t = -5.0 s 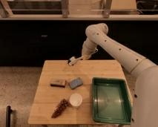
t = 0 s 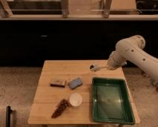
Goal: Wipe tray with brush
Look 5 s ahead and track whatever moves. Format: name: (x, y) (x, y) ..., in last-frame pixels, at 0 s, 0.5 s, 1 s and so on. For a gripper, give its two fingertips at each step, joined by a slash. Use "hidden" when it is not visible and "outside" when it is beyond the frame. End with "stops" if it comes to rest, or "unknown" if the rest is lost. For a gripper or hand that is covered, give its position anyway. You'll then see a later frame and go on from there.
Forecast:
white dish brush with black bristles: (106, 67) (107, 69) (107, 72) (108, 75) (109, 77) (110, 80) (111, 83) (112, 86) (113, 88) (114, 91) (115, 94)
robot's right gripper: (108, 67)/(108, 66) (111, 70)/(111, 68) (113, 73)/(113, 72) (115, 77)/(115, 76) (116, 79)/(116, 78) (116, 82)/(116, 81) (116, 87)/(116, 86) (117, 89)/(117, 88) (119, 92)/(119, 90) (119, 94)/(118, 93) (119, 94)/(118, 92)

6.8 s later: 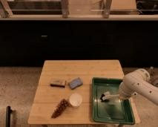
white dish brush with black bristles: (117, 96) (118, 94) (119, 91) (119, 92) (118, 98) (119, 99) (121, 93) (122, 93) (122, 97) (123, 101) (120, 95)
robot's right gripper: (120, 96)/(120, 95) (126, 97)/(125, 96) (128, 92)/(128, 91) (120, 90)/(120, 89) (119, 97)/(119, 96) (128, 100)/(127, 99) (129, 94)/(128, 92) (119, 91)/(119, 90) (117, 99)/(116, 98) (127, 100)/(127, 99) (127, 93)/(127, 92)

